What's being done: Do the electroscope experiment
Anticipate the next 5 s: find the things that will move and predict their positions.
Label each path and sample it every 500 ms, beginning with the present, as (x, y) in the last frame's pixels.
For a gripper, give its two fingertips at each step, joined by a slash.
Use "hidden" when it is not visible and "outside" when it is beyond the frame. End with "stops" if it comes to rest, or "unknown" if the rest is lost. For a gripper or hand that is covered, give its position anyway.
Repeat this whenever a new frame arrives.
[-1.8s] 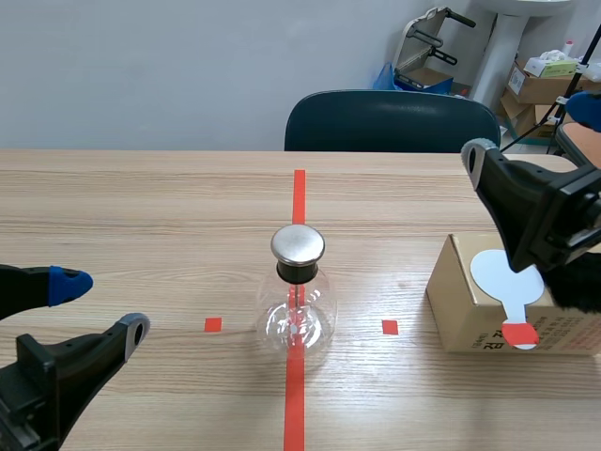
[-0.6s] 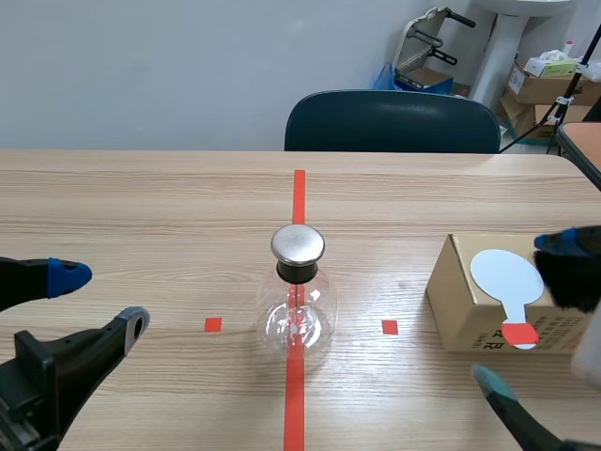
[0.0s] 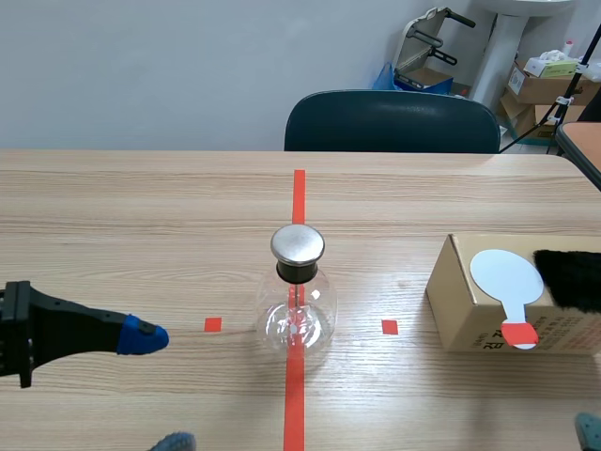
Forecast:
robot's left gripper: (166, 347)/(188, 429) (159, 363)/outside (165, 345)/(170, 447) (165, 342)/(171, 442) (165, 342)/(171, 442) (165, 342)/(171, 442) (163, 336)/(172, 432) stops
robot's right gripper: (589, 423)/outside (519, 375)/(563, 298) (495, 369)/(532, 292) (504, 345)/(521, 312) (512, 330)/(513, 329) stops

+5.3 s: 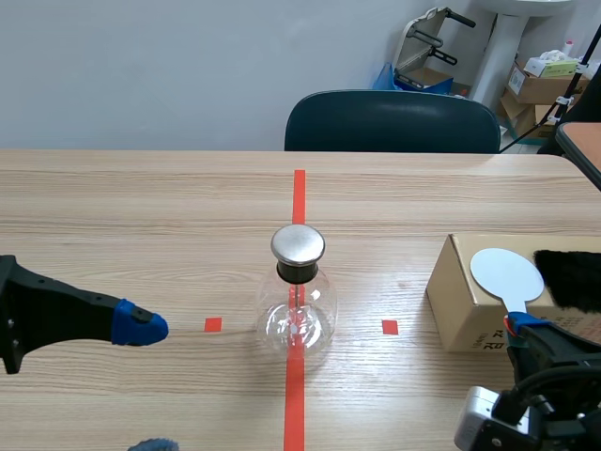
white paddle with red-taped handle: (509, 287) (509, 287) (514, 240) (454, 197) (423, 201) (426, 209) stops
robot's left gripper: (163, 336)/(172, 433) (163, 336)/(172, 433) (160, 312)/(164, 335) (167, 284)/(169, 287) (202, 295)/(204, 298) (224, 311)/(226, 313) (234, 324)/(236, 326) (240, 325)/(242, 328) (239, 328)/(241, 331) (241, 323)/(243, 325) (241, 323)/(243, 326)
robot's right gripper: (512, 330)/(512, 329) (512, 330)/(512, 329) (517, 309)/(518, 308) (457, 235)/(458, 234) (419, 240)/(419, 239) (424, 254)/(424, 252) stops

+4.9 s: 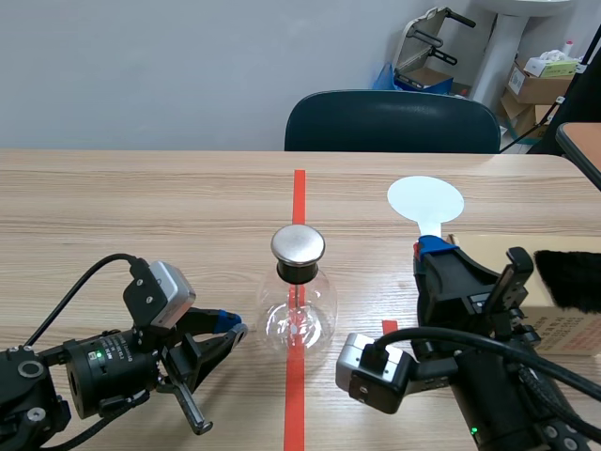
white paddle with red-taped handle: (427, 211) (427, 211) (427, 211) (427, 211) (427, 211) (346, 230) (301, 250) (357, 232) (413, 213) (454, 209) (356, 227)
robot's right gripper: (424, 254)/(424, 252) (424, 254)/(424, 252) (424, 254)/(424, 252) (424, 254)/(424, 252) (423, 254)/(424, 252) (356, 277)/(356, 276) (321, 300)/(321, 299) (325, 297)/(325, 296) (413, 256)/(413, 255) (445, 250)/(445, 249) (364, 274)/(364, 272)

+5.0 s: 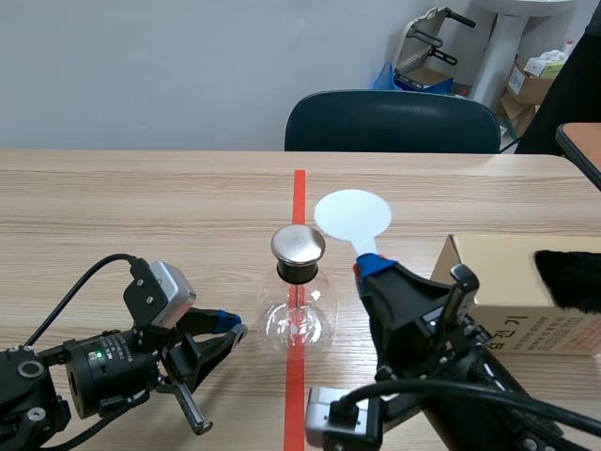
white paddle with red-taped handle: (356, 227) (300, 251) (296, 254) (363, 225) (391, 220) (419, 215) (446, 210) (446, 210) (446, 210) (502, 229) (599, 197)
robot's left gripper: (241, 323)/(243, 326) (241, 323)/(243, 326) (241, 323)/(243, 326) (241, 323)/(243, 326) (241, 323)/(243, 326) (241, 323)/(243, 326) (241, 323)/(243, 326) (241, 323)/(243, 326) (240, 323)/(243, 326) (213, 305)/(228, 328) (165, 351)/(174, 405)
robot's right gripper: (364, 274)/(364, 272) (319, 302)/(319, 301) (317, 304)/(317, 303) (372, 270)/(373, 269) (440, 251)/(440, 250) (439, 251)/(440, 250) (439, 251)/(440, 250) (439, 251)/(440, 250) (439, 251)/(440, 250) (494, 285)/(495, 284) outside

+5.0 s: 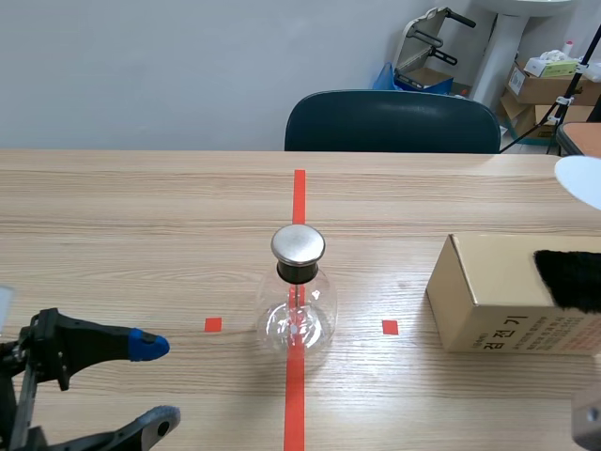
white paddle with red-taped handle: (599, 197) (599, 248) (599, 311) (599, 320) (599, 319) hidden hidden (579, 322) (564, 324) (571, 323) (564, 327)
robot's left gripper: (165, 351)/(174, 405) (122, 364)/(111, 442) (117, 376)/outside (119, 383)/outside (119, 383)/outside (116, 370)/outside (111, 335)/(98, 415) (111, 325)/(102, 402) stops
robot's right gripper: outside outside outside (596, 385)/(597, 384) (585, 389)/(586, 388) outside outside outside (594, 384)/(595, 382) (595, 385)/(595, 384) (589, 388)/(590, 387)

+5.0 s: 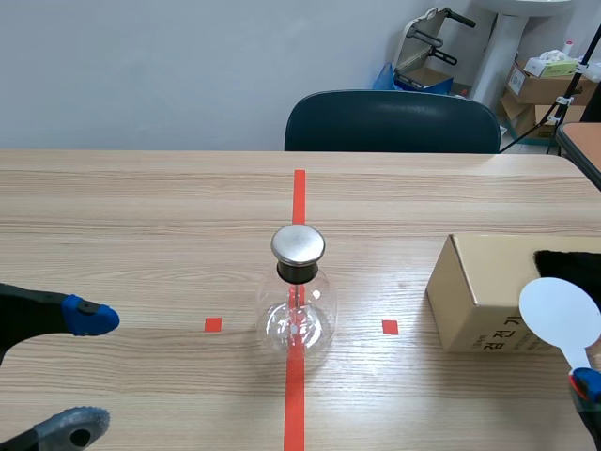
white paddle with red-taped handle: (564, 327) (569, 329) (580, 329) (592, 330) (598, 330) (586, 331) (595, 332) (599, 332) (599, 327) (599, 281) (582, 135)
robot's left gripper: (110, 324)/(101, 401) (110, 319)/(104, 395) (108, 314)/(101, 390) (105, 308)/(97, 384) (105, 308)/(97, 384) (105, 308)/(97, 384) (105, 308)/(97, 384) (105, 308)/(97, 384) (105, 308)/(98, 384) (105, 308)/(98, 384) (186, 338)/(192, 354)
robot's right gripper: (589, 388)/(590, 387) (590, 392)/(591, 390) (584, 397)/(585, 396) (584, 396)/(585, 394) (590, 402)/(591, 401) (597, 398)/(598, 397) outside outside outside outside outside

